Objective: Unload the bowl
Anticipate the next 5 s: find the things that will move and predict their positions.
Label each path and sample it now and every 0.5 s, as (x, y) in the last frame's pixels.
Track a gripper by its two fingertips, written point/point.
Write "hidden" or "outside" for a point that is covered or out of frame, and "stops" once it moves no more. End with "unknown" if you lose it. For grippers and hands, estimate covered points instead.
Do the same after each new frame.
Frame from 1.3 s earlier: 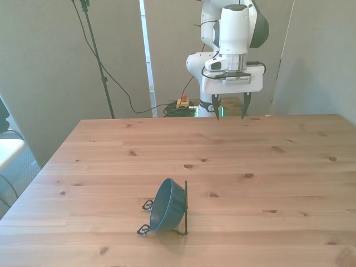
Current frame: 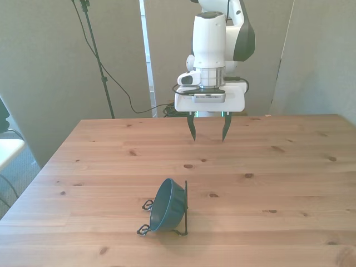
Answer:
teal bowl: (168, 205) (168, 205) (168, 205) (168, 205) (168, 205) (168, 205) (168, 205) (168, 205) (161, 202) (153, 197) (149, 168)
gripper: (197, 137)/(222, 138) (174, 147)/(201, 150) (143, 154)/(173, 156) (147, 168)/(179, 165) (141, 182)/(173, 174) (153, 189)/(181, 174) (160, 194)/(186, 177) (167, 189)/(181, 179) (174, 184)/(176, 183) (168, 174)/(168, 174) (166, 146)/(166, 146)

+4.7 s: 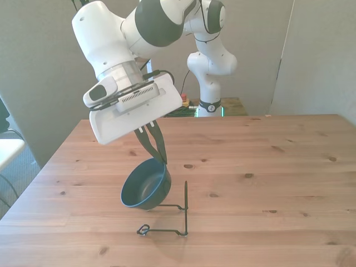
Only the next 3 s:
teal bowl: (146, 184) (157, 161) (174, 153) (178, 155) (181, 156) stops
gripper: (164, 164)/(164, 164) (174, 140)/(174, 140) (193, 134)/(193, 134) (198, 139)/(198, 139) (195, 147)/(195, 147) (190, 148)/(198, 145) (172, 143)/(191, 141)

